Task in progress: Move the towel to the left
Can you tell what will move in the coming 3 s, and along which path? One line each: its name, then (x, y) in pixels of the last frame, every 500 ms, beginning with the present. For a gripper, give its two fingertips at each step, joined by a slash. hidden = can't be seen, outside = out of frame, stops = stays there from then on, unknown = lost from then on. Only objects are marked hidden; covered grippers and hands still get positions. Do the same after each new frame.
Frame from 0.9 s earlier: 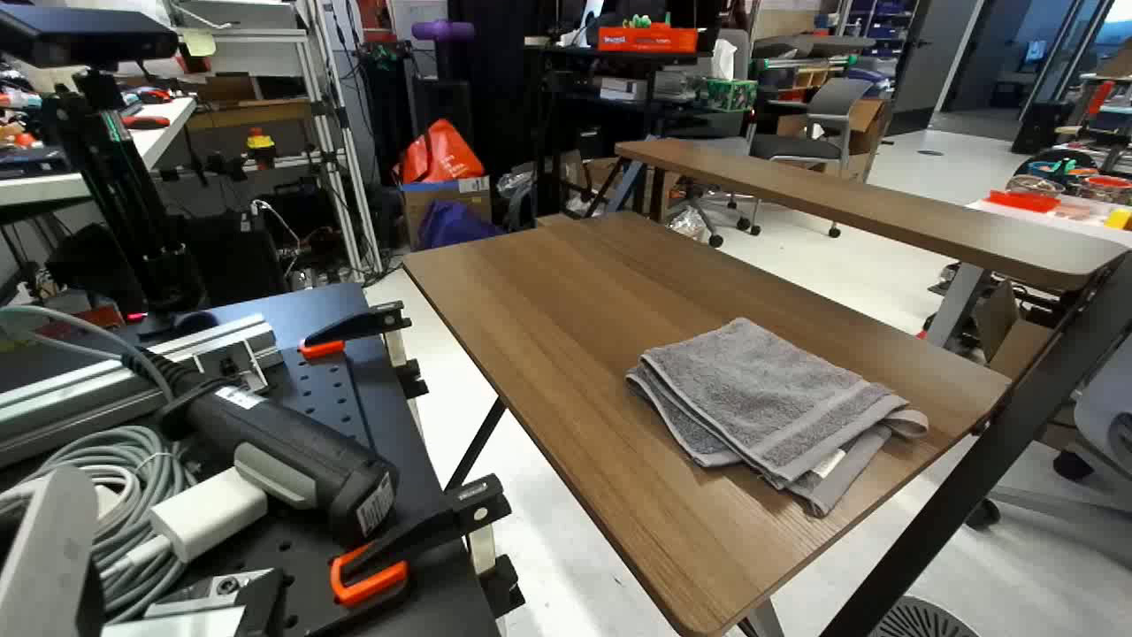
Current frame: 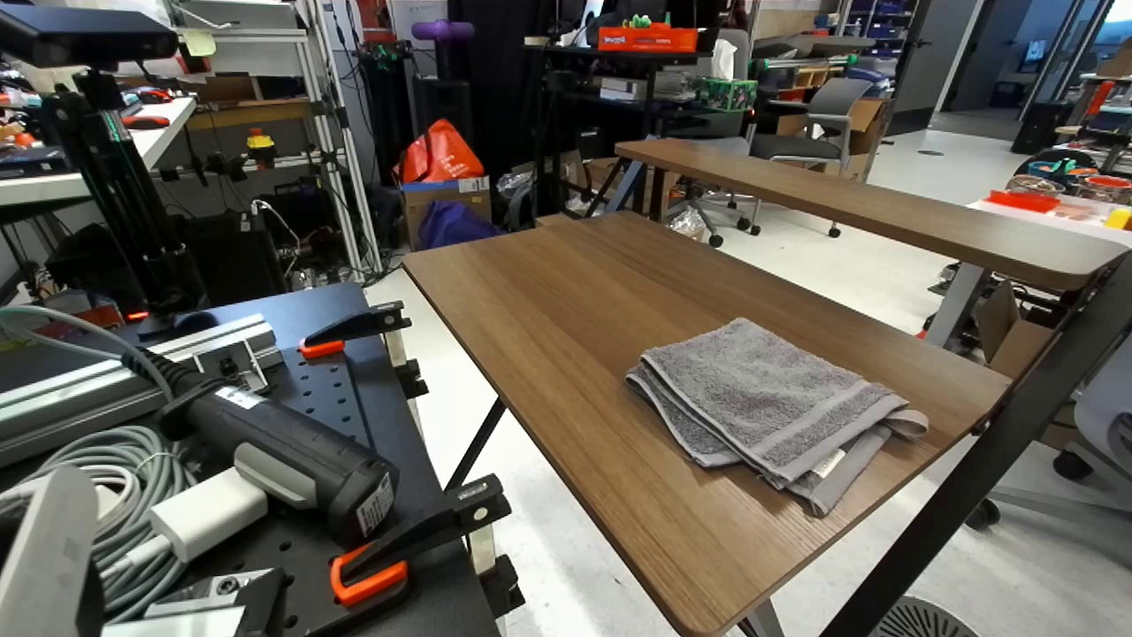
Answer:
folded gray towel: (771, 407) (771, 407) (771, 407) (771, 407) (771, 407) (750, 376) (689, 322)
gripper: outside outside (754, 224)/(704, 182) (784, 360)/(746, 302) (777, 421)/(749, 362) (752, 399)/(724, 351) (692, 342)/(663, 313)

